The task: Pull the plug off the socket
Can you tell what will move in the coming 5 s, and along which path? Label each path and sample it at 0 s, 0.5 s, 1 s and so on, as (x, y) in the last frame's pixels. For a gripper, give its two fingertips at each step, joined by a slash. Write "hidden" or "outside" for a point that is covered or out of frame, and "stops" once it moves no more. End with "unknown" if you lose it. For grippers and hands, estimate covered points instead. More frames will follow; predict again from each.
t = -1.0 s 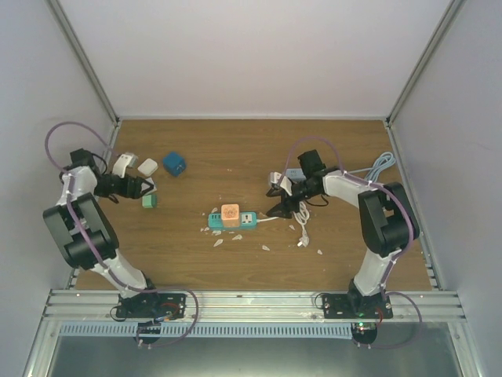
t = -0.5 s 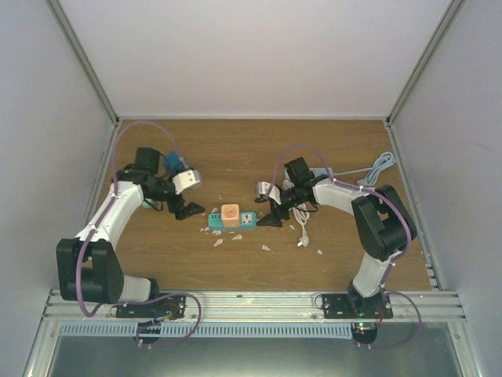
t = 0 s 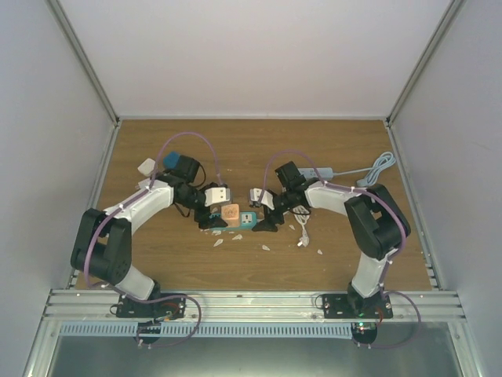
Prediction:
orange cube plug: (230, 214) (230, 214) (230, 214) (230, 214) (229, 211) (229, 209) (228, 206) (221, 204) (210, 197) (208, 197) (200, 196)
teal power strip: (232, 221) (233, 220) (233, 220) (232, 219) (231, 217) (231, 217) (232, 217) (234, 216) (251, 212) (286, 213) (316, 210)
robot's left gripper: (226, 201)/(226, 226) (234, 207)/(233, 225) (234, 207)/(233, 222) (233, 204)/(233, 220) (233, 203)/(232, 219) (232, 202)/(232, 218) (233, 200)/(232, 216) (221, 195)/(222, 211) (210, 189)/(213, 205) (209, 189)/(212, 204) (201, 186)/(205, 201)
robot's right gripper: (253, 230)/(251, 207) (246, 227)/(245, 207) (244, 225)/(244, 212) (243, 224)/(243, 211) (242, 223)/(242, 210) (242, 222)/(241, 209) (244, 222)/(243, 210) (244, 221)/(244, 209) (267, 217)/(266, 206) (300, 220)/(301, 209) (327, 219)/(329, 208)

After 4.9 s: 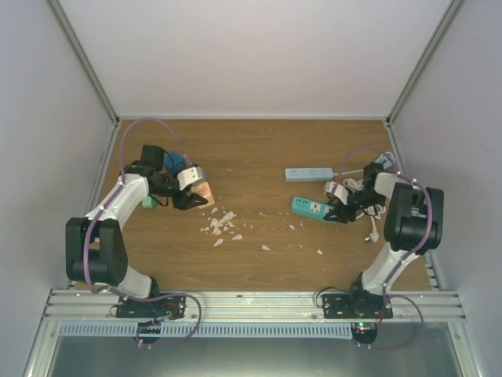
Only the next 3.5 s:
orange cube plug: (202, 195) (190, 199) (184, 197) (176, 193) (170, 189) stops
robot's left gripper: (202, 186)/(206, 201) (186, 193)/(192, 205) (182, 195)/(188, 204) (172, 186)/(180, 194) (163, 176)/(176, 187) (160, 143)/(176, 159) (187, 135)/(206, 151) (186, 161)/(208, 173)
robot's right gripper: (326, 219)/(328, 208) (329, 221)/(332, 207) (329, 216)/(334, 198) (318, 203)/(324, 181) (309, 199)/(316, 177) (300, 176)/(309, 154) (303, 157)/(319, 135) (310, 178)/(327, 160)

